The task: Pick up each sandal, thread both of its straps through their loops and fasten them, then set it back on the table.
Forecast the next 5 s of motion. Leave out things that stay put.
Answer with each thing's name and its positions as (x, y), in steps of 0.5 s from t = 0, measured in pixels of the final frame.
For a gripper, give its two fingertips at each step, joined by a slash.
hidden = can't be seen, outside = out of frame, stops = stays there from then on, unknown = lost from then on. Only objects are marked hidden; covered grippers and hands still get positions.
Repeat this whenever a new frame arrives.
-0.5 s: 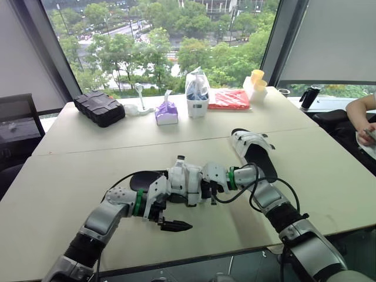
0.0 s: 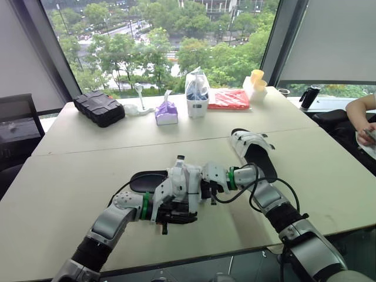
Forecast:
left gripper: (197, 214)/(197, 220) (195, 206)/(195, 210) (193, 198)/(193, 201) (200, 176)/(201, 179) (200, 172)/(201, 175) (192, 163)/(203, 172) (190, 156)/(202, 168) (190, 150)/(200, 163) (190, 162)/(195, 166) (170, 136)/(177, 154) (171, 141)/(173, 167)
right gripper: (187, 186)/(187, 188) (187, 186)/(187, 188) (187, 186)/(187, 188) (187, 186)/(187, 188) (188, 186)/(188, 188) (188, 186)/(188, 188) (188, 186)/(188, 188) (188, 186)/(188, 188) (187, 186)/(187, 188) (194, 190)/(194, 192) (216, 183)/(216, 185)

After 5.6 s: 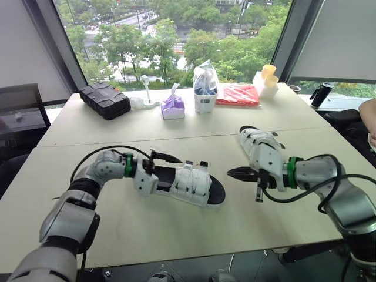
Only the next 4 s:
white sandal with black insole: (181, 186) (183, 186) (184, 165) (167, 150) (160, 146) (159, 149) stops
left gripper: (182, 162)/(179, 187) (201, 173)/(198, 179) (198, 152)/(196, 157) (171, 133)/(172, 137) (159, 127)/(163, 132) (157, 130)/(165, 136) (153, 135)/(169, 145) (158, 139)/(177, 155) (143, 137)/(160, 153)
right gripper: (227, 172)/(227, 174) (230, 163)/(230, 166) (230, 165)/(230, 167) (226, 168)/(225, 170) (223, 169)/(223, 172) (222, 169)/(221, 172) (220, 169)/(220, 172) (225, 167)/(224, 170) (242, 162)/(242, 164)

